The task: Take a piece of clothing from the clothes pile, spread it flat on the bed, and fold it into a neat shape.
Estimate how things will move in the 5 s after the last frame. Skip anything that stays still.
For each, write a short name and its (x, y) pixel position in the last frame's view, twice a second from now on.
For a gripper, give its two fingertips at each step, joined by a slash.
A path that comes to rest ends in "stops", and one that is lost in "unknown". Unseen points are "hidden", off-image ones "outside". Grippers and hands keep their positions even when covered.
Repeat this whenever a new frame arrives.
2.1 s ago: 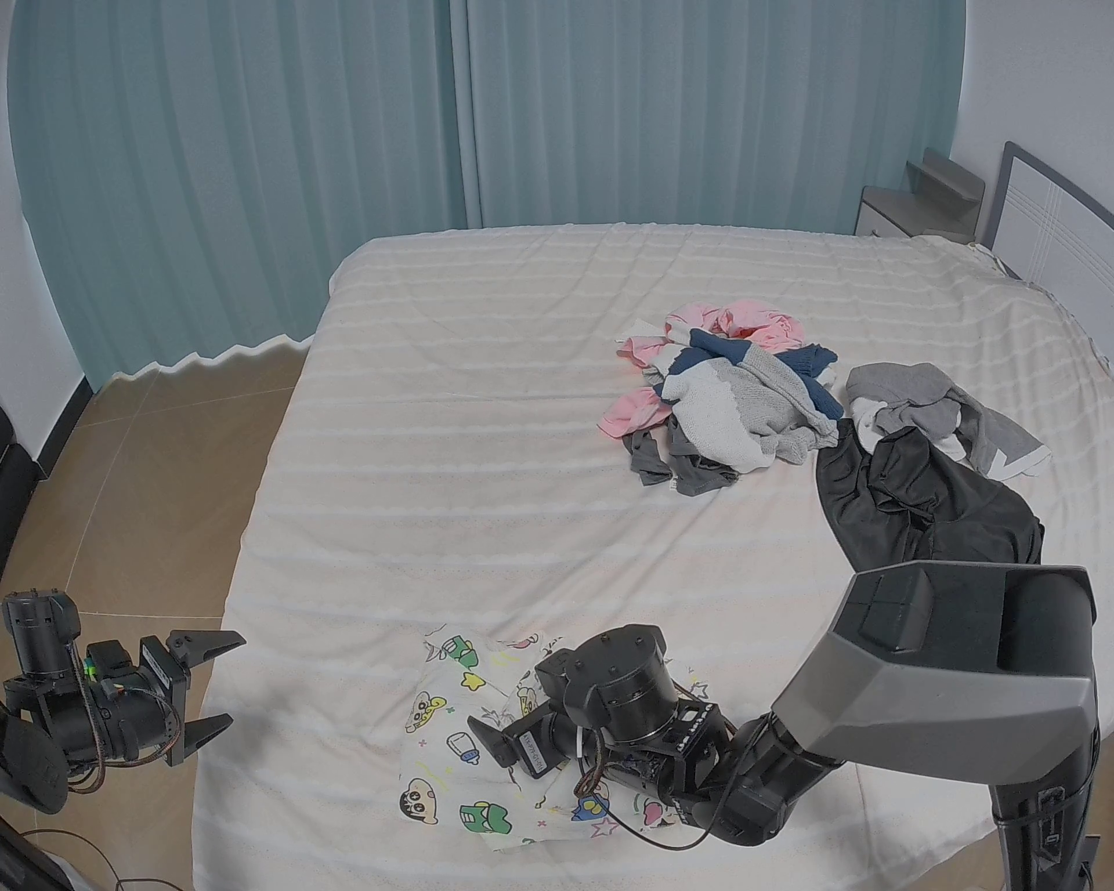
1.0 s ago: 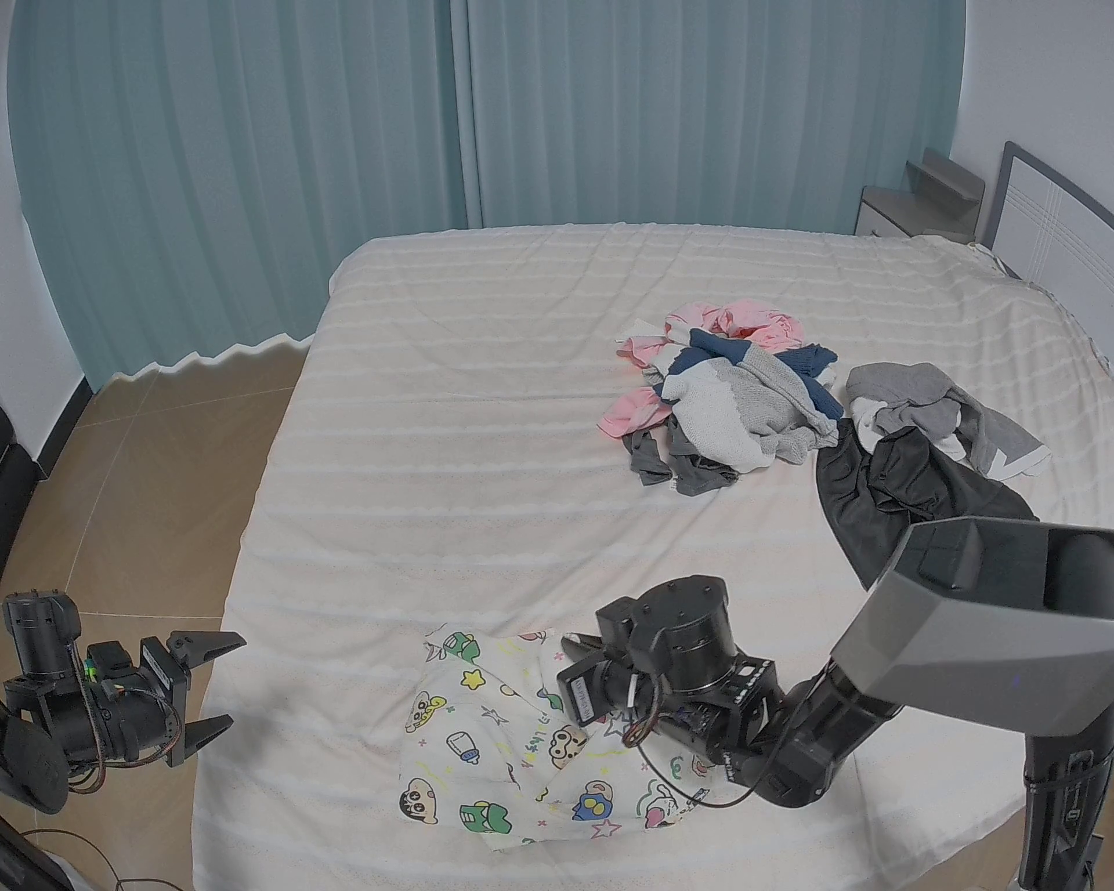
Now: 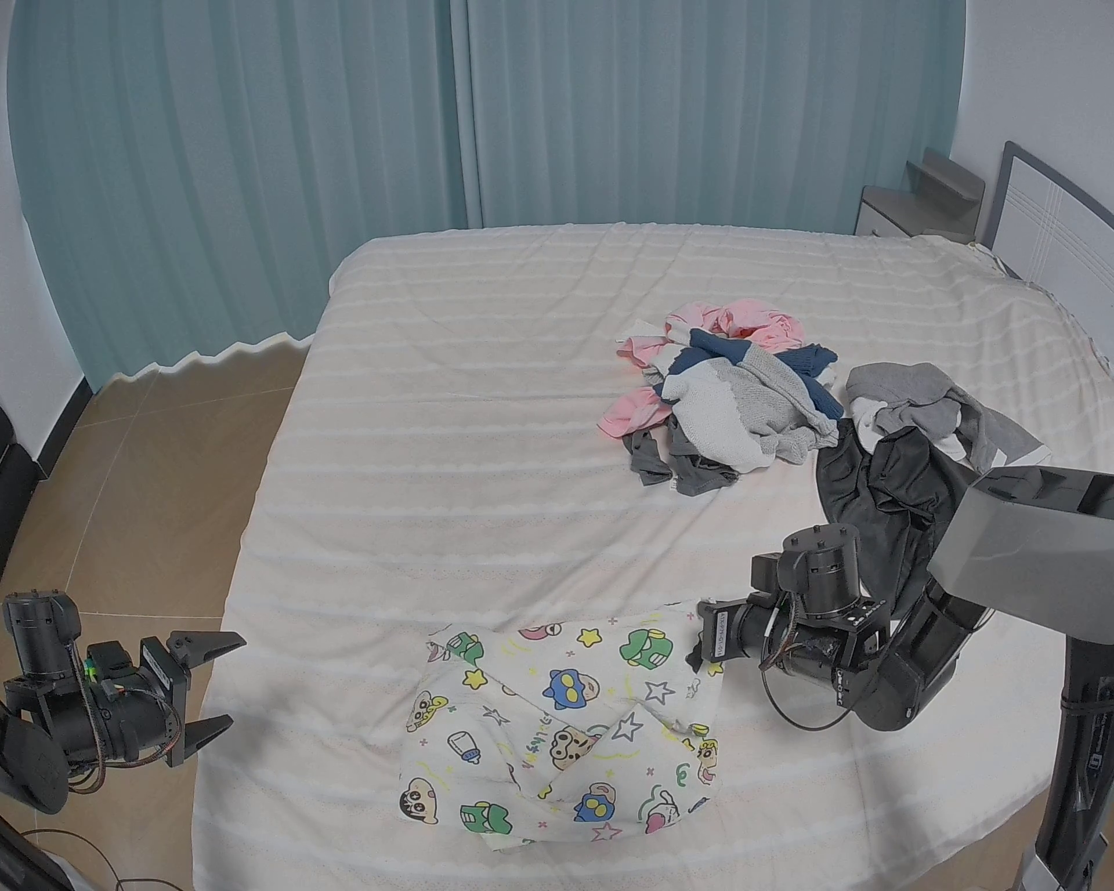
white cartoon-print garment: (564, 727) (569, 724) (564, 731) (564, 731) (565, 731) (569, 731) (580, 729) stops
robot's left gripper: (226, 716)/(236, 642) (226, 716)/(236, 642) (226, 717)/(236, 642) (226, 717)/(236, 642) (226, 717)/(236, 642) (226, 717)/(236, 642) (226, 717)/(236, 642) (226, 717)/(236, 642) (239, 713)/(249, 639) (294, 690)/(338, 639) (375, 696)/(433, 677)
robot's right gripper: (701, 597)/(705, 596) (711, 584)/(721, 583) (669, 582)/(742, 580) (568, 714)/(649, 683) (587, 744)/(634, 724) (676, 743)/(680, 742) (721, 730)/(725, 729) (742, 698)/(751, 697) (717, 682)/(782, 681) (694, 705)/(758, 704) (667, 702)/(728, 704)

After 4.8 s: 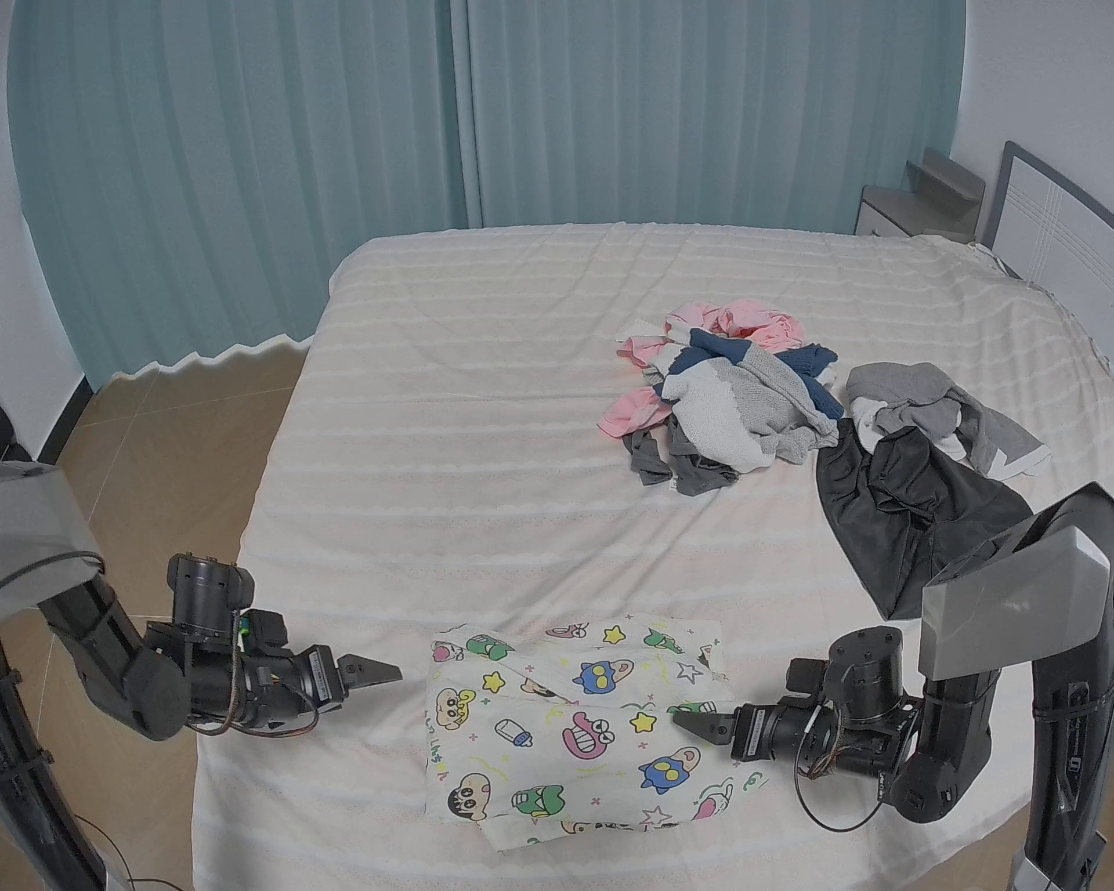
white cartoon-print garment: (587, 731) (587, 731) (585, 731) (582, 730) (606, 719) (695, 685) (779, 672) (774, 696) (751, 724) (733, 747) (733, 749)
robot's left gripper: (338, 700)/(394, 672) (428, 724)/(490, 715) (468, 732)/(532, 721) (505, 729)/(510, 728) (530, 712)/(534, 711) (656, 656)/(661, 654) (731, 646)/(735, 644) (711, 669)/(715, 667) (693, 707)/(697, 705) (643, 743)/(703, 717) (521, 698)/(580, 673)
robot's right gripper: (676, 705)/(738, 705) (652, 699)/(710, 709) (627, 697)/(687, 707) (642, 710)/(648, 711) (657, 681)/(661, 682) (732, 635)/(736, 637) (853, 601)/(856, 603) (880, 601)/(883, 604) (839, 645)/(842, 647) (792, 676)/(844, 697) (848, 628)/(899, 658)

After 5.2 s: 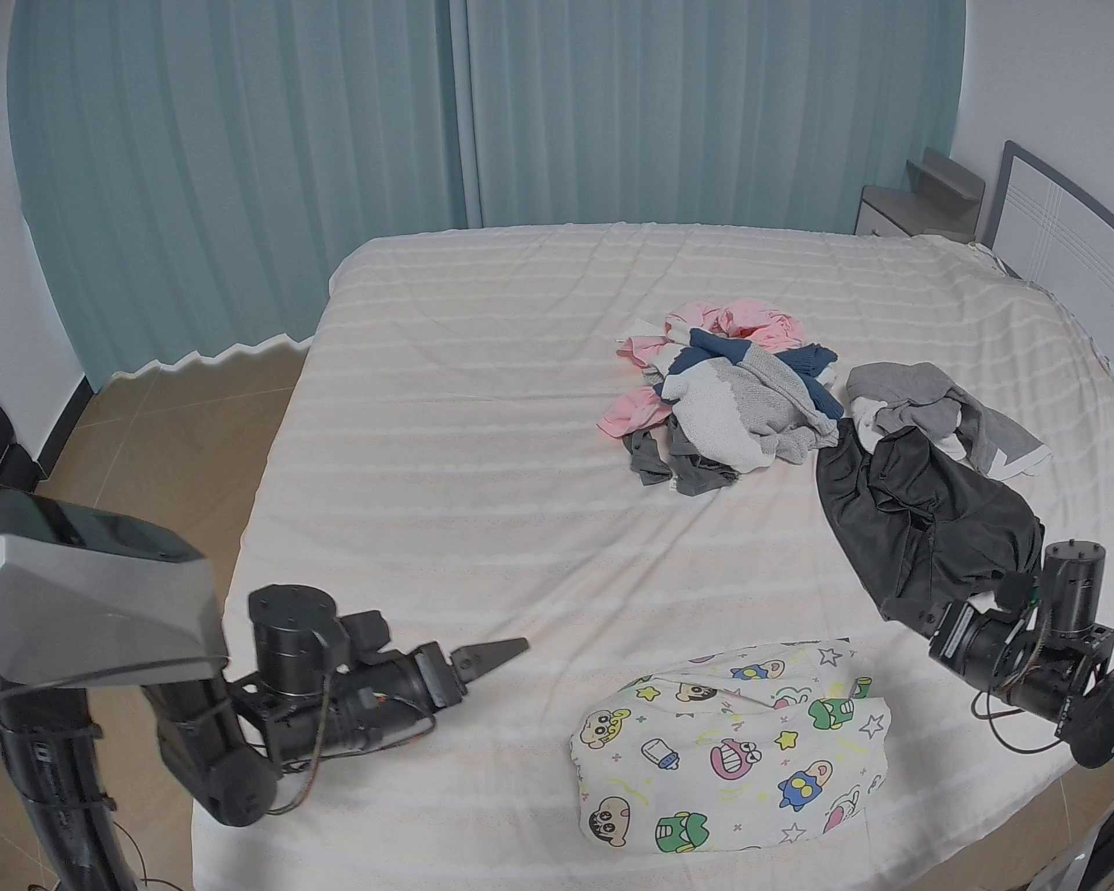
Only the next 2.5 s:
robot's left gripper: (466, 672)/(521, 641) (326, 631)/(356, 596) (200, 704)/(202, 699) (0, 704)/(31, 691) (10, 745)/(59, 739) (31, 743)/(89, 758)
robot's right gripper: (886, 597)/(932, 633) (995, 572)/(1031, 606) (1072, 621)/(1104, 634) (1064, 709)/outside (1045, 736)/(1106, 700) (1030, 754)/(1099, 698)

